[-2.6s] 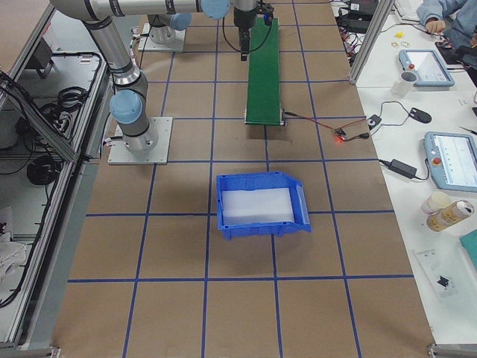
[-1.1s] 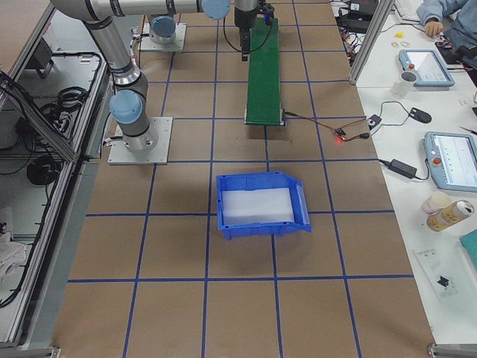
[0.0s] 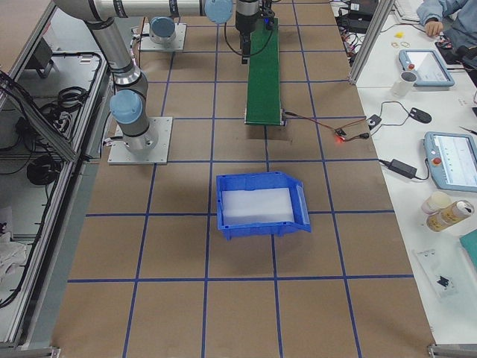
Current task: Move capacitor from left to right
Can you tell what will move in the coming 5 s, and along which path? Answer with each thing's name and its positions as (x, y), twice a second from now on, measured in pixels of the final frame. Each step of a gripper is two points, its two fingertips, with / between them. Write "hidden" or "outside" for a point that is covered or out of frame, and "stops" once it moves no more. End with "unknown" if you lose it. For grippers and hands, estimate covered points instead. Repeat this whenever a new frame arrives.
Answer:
black robot gripper: (244, 63)/(244, 59) (249, 65)/(249, 60) (253, 67)/(253, 62) (257, 69)/(257, 64) (261, 76)/(261, 70) (265, 82)/(265, 76) (269, 87)/(269, 82) (269, 90)/(269, 84) stops

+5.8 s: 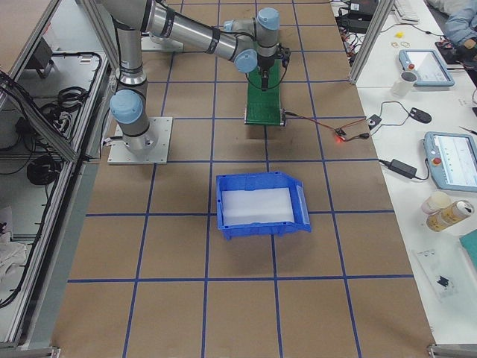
small black capacitor: hidden hidden (263, 87) (263, 89) (263, 95) (264, 100) (278, 126) (279, 162) (271, 205) (271, 211) (271, 217)
black robot gripper: (264, 91)/(264, 86) (263, 90)/(263, 85) (263, 90)/(263, 85) (263, 92)/(263, 88) (263, 98)/(263, 94) (264, 104)/(264, 100) (276, 130)/(278, 127) (277, 167)/(279, 163) (268, 208)/(271, 204) (274, 176)/(278, 171) (280, 144)/(283, 139)

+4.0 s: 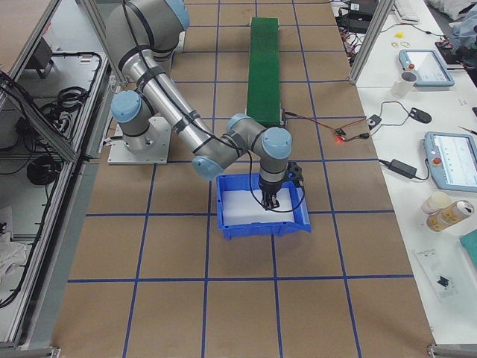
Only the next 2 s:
small black capacitor: (271, 204) (271, 211) (271, 217) stops
black robot gripper: (268, 210)/(271, 206) (274, 178)/(277, 173) (280, 146)/(284, 141) (273, 114)/(275, 109) (265, 83)/(266, 78)

